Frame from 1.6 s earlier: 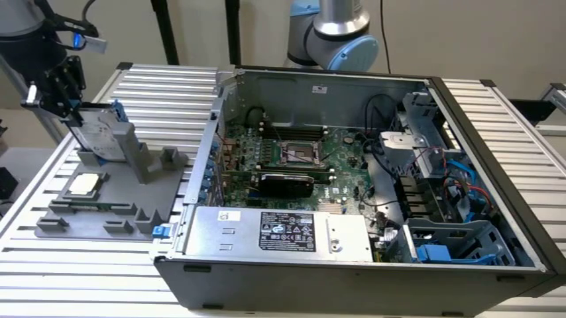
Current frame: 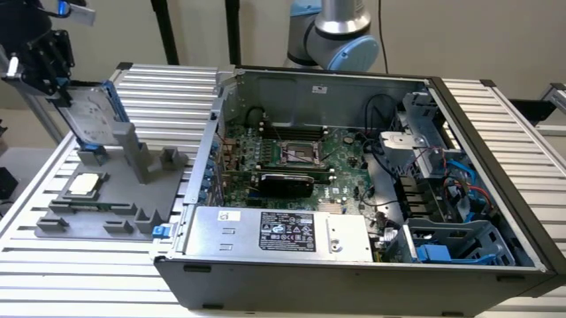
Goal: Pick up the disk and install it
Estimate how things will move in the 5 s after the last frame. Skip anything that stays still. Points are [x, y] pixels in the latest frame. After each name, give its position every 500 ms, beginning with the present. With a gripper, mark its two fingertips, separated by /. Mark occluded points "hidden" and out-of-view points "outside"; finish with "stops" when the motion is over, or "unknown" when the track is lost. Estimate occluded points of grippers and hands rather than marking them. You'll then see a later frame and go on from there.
hard disk in blue caddy: [96, 116] [96, 105] [96, 94] [97, 83] [97, 72] [105, 61] [115, 50] [127, 40] [141, 34] [155, 31] [169, 29]
gripper: [68, 101]/[68, 101] [61, 90]/[61, 90] [57, 78]/[57, 78] [59, 66]/[59, 66] [67, 52]/[67, 52] [77, 39]/[77, 39] [87, 24]/[87, 24] [99, 14]/[99, 14] [112, 7]/[112, 7] [127, 3]/[127, 3] [143, 1]/[143, 1]

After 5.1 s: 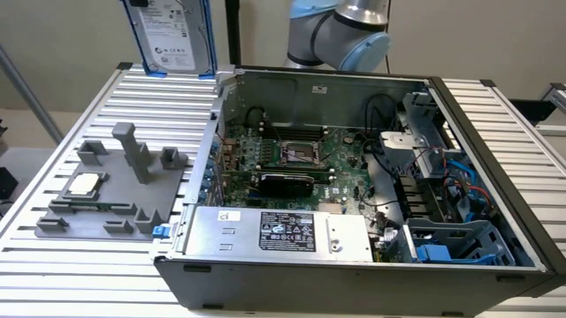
hard disk in blue caddy: [172, 28] [188, 31] [205, 33] [221, 36] [238, 38] [255, 41] [272, 45] [289, 48] [306, 51] [326, 54] [346, 58]
gripper: [147, 1]/[147, 1] [163, 4]/[163, 4] [180, 7]/[180, 7] [197, 9]/[197, 9] [214, 12]/[214, 12] [231, 15]/[231, 15] [249, 19]/[249, 19] [267, 22]/[267, 22] [286, 25]/[286, 25] [305, 29]/[305, 29] [325, 33]/[325, 33]

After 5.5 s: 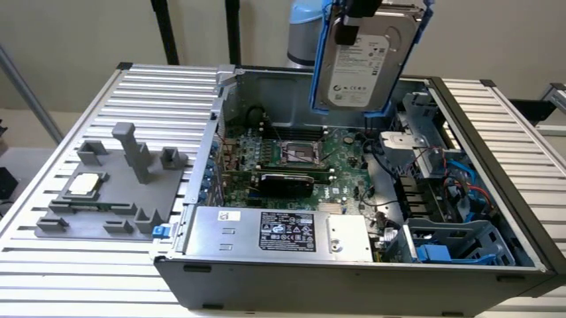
hard disk in blue caddy: [365, 63] [378, 68] [391, 73] [405, 79] [426, 90] [440, 99] [455, 108] [472, 120] [486, 134] [497, 148] [504, 161]
gripper: [344, 38]/[344, 38] [360, 43]/[360, 43] [372, 50]/[372, 50] [386, 58]/[386, 58] [403, 66]/[403, 66] [418, 74]/[418, 74] [434, 83]/[434, 83] [452, 93]/[452, 93] [470, 106]/[470, 106] [487, 123]/[487, 123] [502, 145]/[502, 145]

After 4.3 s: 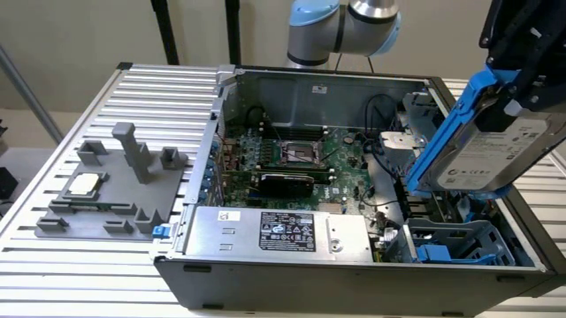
hard disk in blue caddy: [494, 143] [501, 156] [508, 169] [512, 177] [512, 177] [512, 177] [512, 177] [512, 177] [512, 177] [507, 179] [501, 182]
gripper: [481, 115]/[481, 115] [496, 137]/[496, 137] [508, 151]/[508, 151] [508, 152]/[508, 152] [508, 152]/[508, 152] [508, 152]/[508, 152] [508, 152]/[508, 152] [508, 152]/[508, 152] [508, 152]/[508, 152] [504, 155]/[504, 155] [495, 157]/[495, 157]

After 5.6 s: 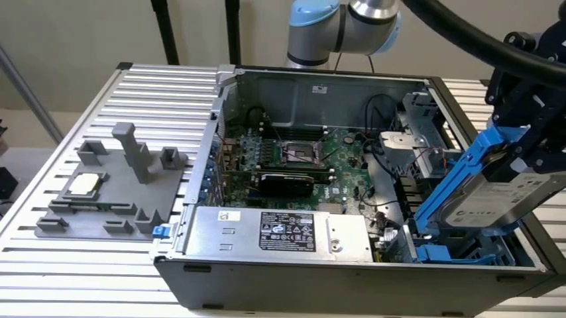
hard disk in blue caddy: [495, 187] [494, 188] [492, 190] [490, 193] [488, 195] [487, 196] [486, 198] [484, 200] [481, 202] [478, 205] [475, 207]
gripper: [489, 166]/[489, 166] [488, 167]/[488, 167] [486, 170]/[486, 170] [485, 173]/[485, 173] [484, 175]/[484, 175] [484, 176]/[484, 176] [482, 178]/[482, 178] [480, 181]/[480, 181] [477, 184]/[477, 184] [473, 188]/[473, 188] [470, 190]/[470, 190]

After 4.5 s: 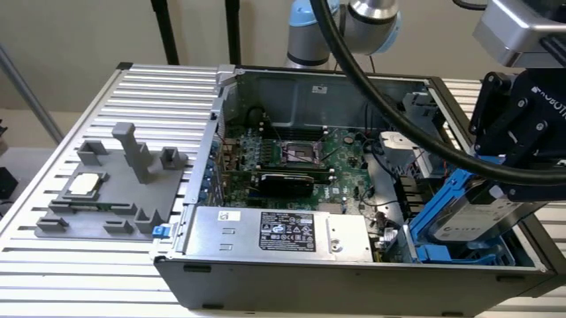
hard disk in blue caddy: [478, 205] [475, 207] [473, 209] [471, 212] [470, 214] [468, 216] [466, 219] [464, 221] [462, 224] [459, 230] [457, 236]
gripper: [473, 188]/[473, 188] [470, 190]/[470, 190] [466, 192]/[466, 192] [463, 194]/[463, 194] [459, 197]/[459, 197] [457, 200]/[457, 200] [454, 203]/[454, 203] [451, 206]/[451, 206] [449, 207]/[449, 207] [449, 207]/[449, 207] [445, 191]/[460, 221]

